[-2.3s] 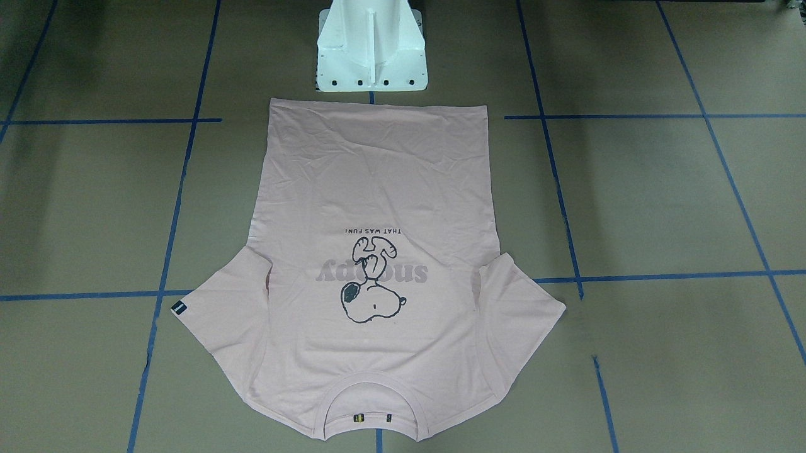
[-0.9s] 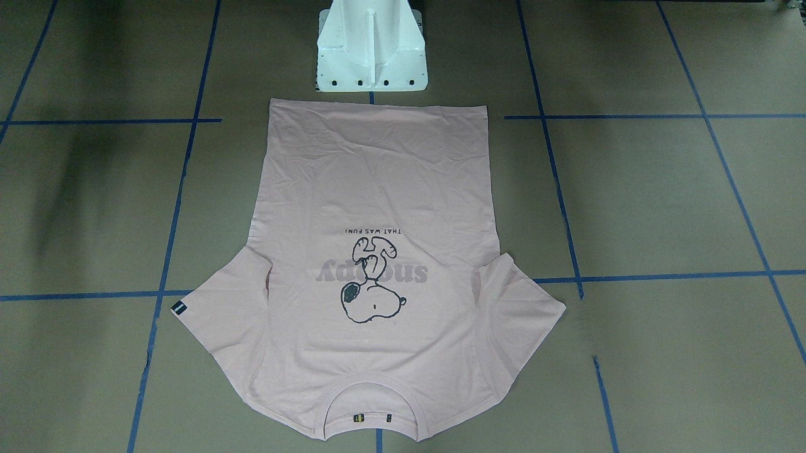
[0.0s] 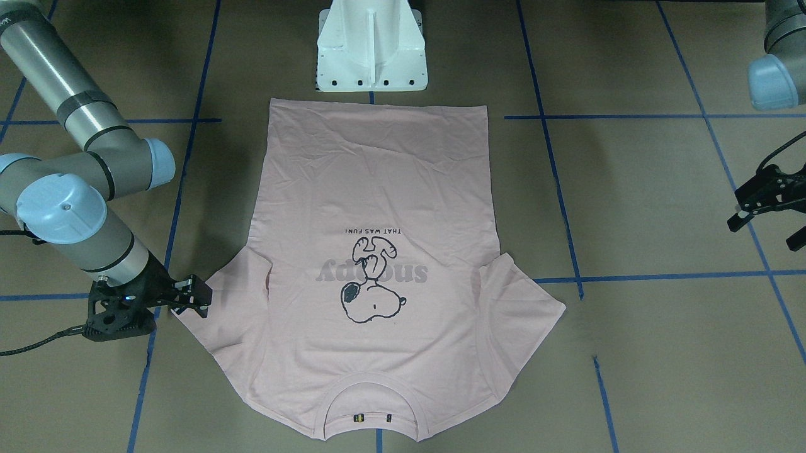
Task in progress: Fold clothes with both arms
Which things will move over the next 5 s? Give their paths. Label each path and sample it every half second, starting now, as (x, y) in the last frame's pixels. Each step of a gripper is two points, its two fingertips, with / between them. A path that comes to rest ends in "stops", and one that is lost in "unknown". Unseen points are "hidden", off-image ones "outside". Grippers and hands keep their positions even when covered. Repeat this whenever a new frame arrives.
robot's left gripper: (789, 247)/(733, 229) (787, 247)/(732, 229) (786, 247)/(731, 229) (786, 247)/(731, 229) (788, 248)/(732, 229) (786, 247)/(731, 229) (749, 256)/(695, 240) (636, 278)/(585, 276) (591, 301)/(548, 304) (582, 307)/(542, 311) (569, 309)/(540, 311)
robot's right gripper: (204, 315)/(154, 324) (204, 312)/(158, 319) (195, 316)/(180, 318) (214, 308)/(213, 308) (289, 318)/(288, 318) (324, 332)/(323, 332) (343, 319)/(311, 327) (291, 281)/(239, 286) (240, 278)/(186, 283) (228, 274)/(174, 280) (226, 276)/(171, 281)

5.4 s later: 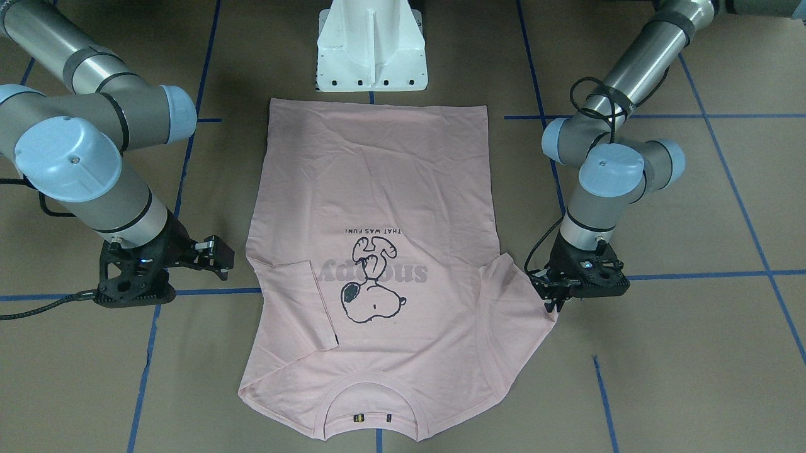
robot's left gripper: (552, 310)/(548, 310) (522, 303)/(521, 303) (424, 311)/(424, 311) (407, 315)/(406, 315) (419, 296)/(385, 302) (464, 221)/(419, 224) (507, 177)/(463, 176) (514, 174)/(470, 174) stops
robot's right gripper: (224, 277)/(170, 282) (223, 278)/(169, 283) (224, 278)/(169, 283) (225, 277)/(170, 283) (229, 264)/(176, 269) (242, 185)/(195, 187) (272, 119)/(233, 118) (281, 96)/(244, 96) (288, 104)/(252, 103) (291, 109)/(255, 107) (286, 111)/(261, 109)

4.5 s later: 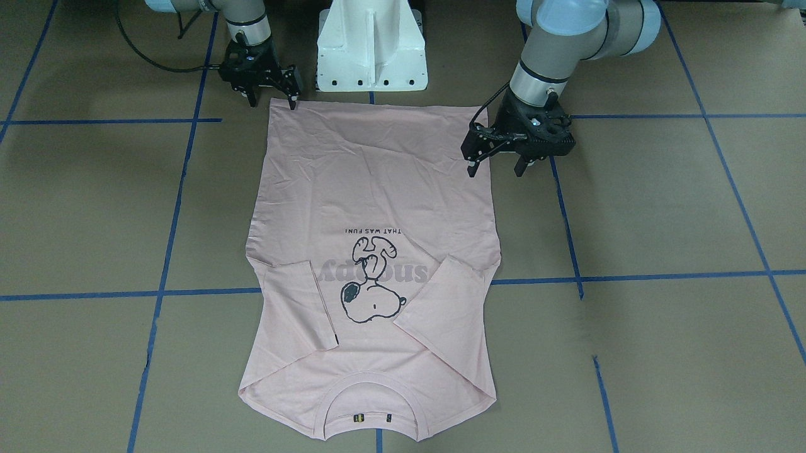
pink Snoopy T-shirt: (373, 269) (373, 269) (373, 269) (373, 269) (373, 269) (373, 269) (373, 269) (373, 269) (373, 269) (372, 258) (371, 222)
robot's left gripper: (515, 176)/(471, 176) (514, 176)/(470, 175) (513, 176)/(469, 175) (507, 174)/(465, 173) (507, 166)/(467, 168) (492, 128)/(459, 134) (495, 116)/(462, 123) (494, 114)/(464, 121) (483, 116)/(471, 119) (477, 113)/(477, 113) (474, 82)/(473, 83)
robot's right gripper: (291, 109)/(255, 107) (286, 111)/(260, 109) (282, 112)/(265, 111) (275, 112)/(274, 112) (276, 110)/(276, 110) (278, 107)/(277, 107) (278, 106)/(278, 106) (278, 106)/(278, 106) (278, 106)/(278, 106) (278, 105)/(277, 105) (278, 75)/(277, 75)

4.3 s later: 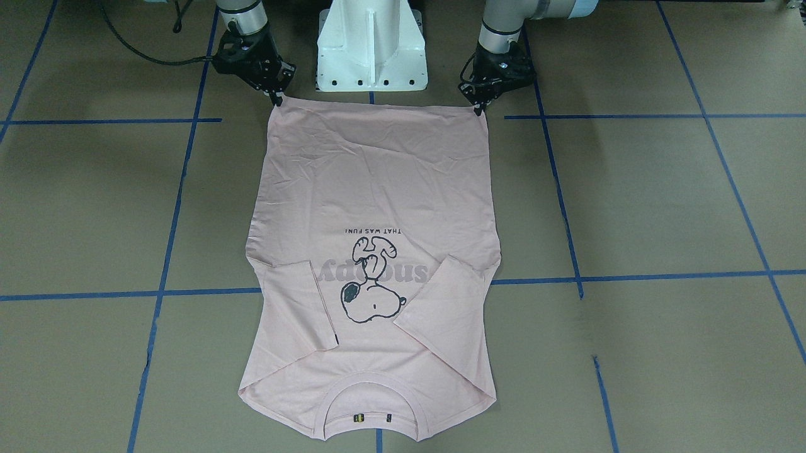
pink Snoopy T-shirt: (373, 269) (372, 233) (371, 197) (370, 189) (370, 204) (370, 219) (371, 228) (372, 233) (374, 238) stops
robot's left gripper: (478, 116)/(477, 116) (476, 96)/(476, 96) (467, 43)/(466, 43) (467, 3)/(466, 3) (470, 32)/(469, 32) (493, 102)/(492, 103) (503, 155)/(502, 155) (517, 210)/(516, 211) (520, 237)/(519, 237) (521, 247)/(520, 248) (517, 249)/(516, 249)
robot's right gripper: (278, 106)/(278, 106) (278, 92)/(278, 92) (269, 31)/(268, 31) (259, 8)/(258, 8) (268, 48)/(267, 48) (256, 112)/(255, 112) (252, 164)/(251, 164) (253, 210)/(252, 210) (243, 261)/(242, 261) (246, 279)/(245, 279) (261, 277)/(260, 277)

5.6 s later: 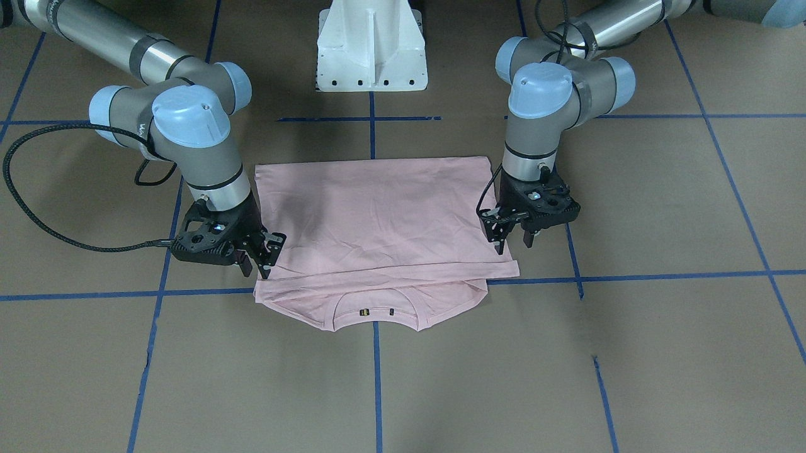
pink Snoopy T-shirt: (377, 239) (377, 239) (377, 239) (377, 239) (377, 239) (360, 220) (342, 198) (323, 177) stops
robot's left gripper: (525, 247)/(500, 253) (532, 239)/(488, 249) (527, 228)/(483, 238) (524, 219)/(479, 229) (524, 218)/(479, 228) (524, 218)/(479, 228) (524, 218)/(479, 227) (522, 215)/(477, 225) (493, 183)/(452, 192) (455, 144)/(421, 157) (457, 141)/(425, 155)
robot's right gripper: (268, 275)/(251, 274) (273, 235)/(227, 233) (275, 185)/(233, 183) (281, 173)/(242, 172) (272, 176)/(255, 176) (257, 174)/(257, 174) (242, 119)/(242, 119) (256, 71)/(249, 71) (280, 78)/(247, 78) (290, 91)/(248, 93) (295, 92)/(253, 95)

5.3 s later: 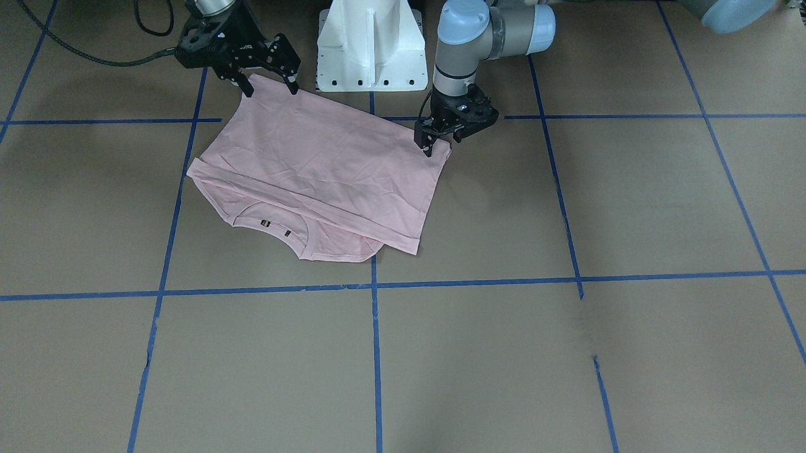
pink Snoopy T-shirt: (322, 176) (322, 176) (331, 182) (340, 188) (353, 210) (366, 231) (377, 250) (380, 259) stops
robot's left gripper: (456, 143)/(427, 156) (445, 151)/(437, 155) (448, 158)/(447, 159) (471, 204)/(471, 205) (493, 275)/(492, 275) (465, 317)/(464, 317) (452, 352)/(451, 353) (469, 353)/(437, 362) (485, 294)/(442, 305) (491, 181)/(455, 196) (464, 129)/(436, 148)
robot's right gripper: (295, 93)/(253, 96) (295, 93)/(253, 96) (291, 96)/(249, 99) (288, 100)/(246, 102) (284, 104)/(241, 106) (280, 108)/(238, 109) (281, 110)/(238, 111) (281, 115)/(239, 115) (286, 120)/(244, 120) stops

